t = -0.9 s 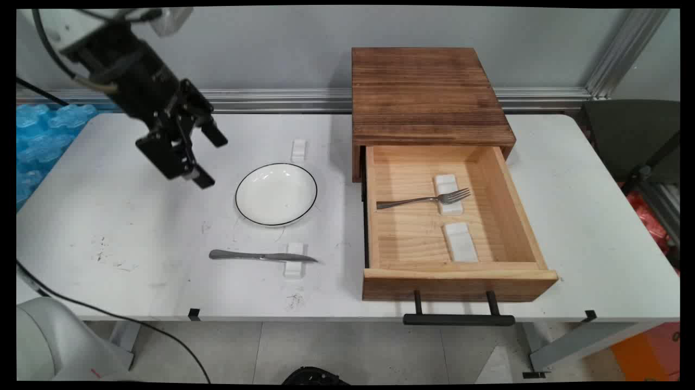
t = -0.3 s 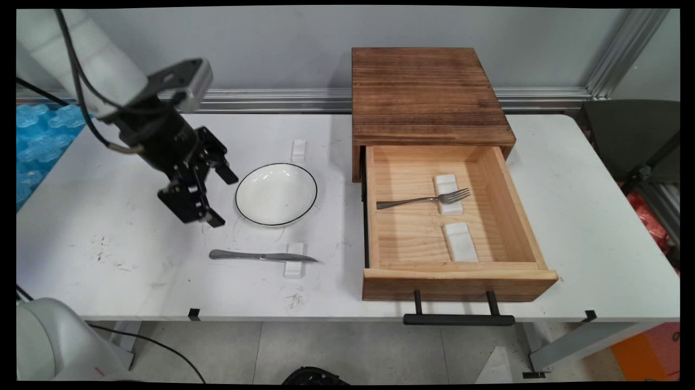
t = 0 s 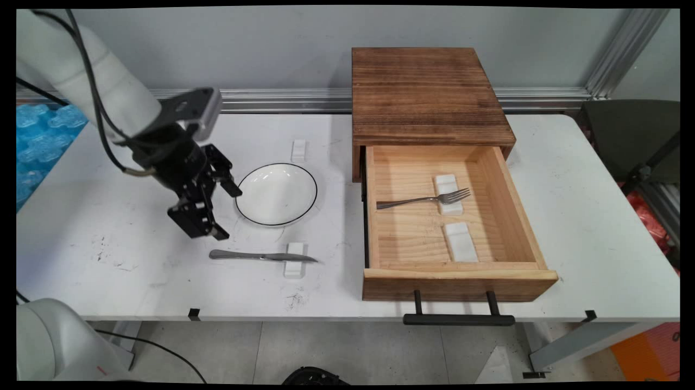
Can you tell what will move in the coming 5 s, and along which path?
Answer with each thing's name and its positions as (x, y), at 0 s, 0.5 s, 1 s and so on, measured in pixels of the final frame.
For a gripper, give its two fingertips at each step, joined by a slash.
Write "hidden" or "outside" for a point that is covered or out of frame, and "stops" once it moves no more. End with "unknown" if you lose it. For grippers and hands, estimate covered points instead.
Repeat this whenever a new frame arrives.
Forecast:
silver table knife: (263, 257) (263, 257) (263, 257) (263, 257) (263, 257) (263, 257) (262, 253) (260, 250) (257, 243) (250, 223) (256, 195)
robot gripper: (225, 237)/(239, 194) (232, 258)/(245, 214) (239, 270)/(251, 227) (245, 275)/(257, 234) (248, 275)/(260, 236) (252, 269)/(260, 245) (252, 262)/(259, 245) (253, 255)/(257, 245) (251, 245)/(253, 240) (244, 226)/(247, 221) (248, 200)/(251, 193)

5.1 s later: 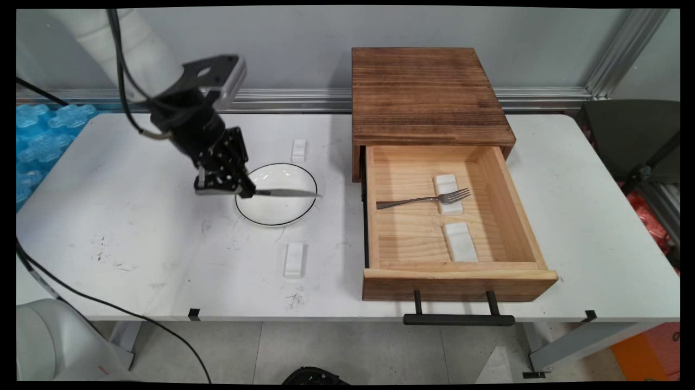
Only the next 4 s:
silver table knife: (257, 191) (296, 166) (357, 166) (410, 182) (439, 199) (440, 214) (441, 229) (442, 237) (441, 241)
robot gripper: (249, 196)/(252, 190) (285, 172)/(289, 165) (344, 172)/(346, 165) (397, 187)/(398, 180) (427, 203)/(427, 197) (430, 218)/(430, 211) (432, 232)/(432, 226) (434, 243)/(433, 230) (437, 251)/(432, 227)

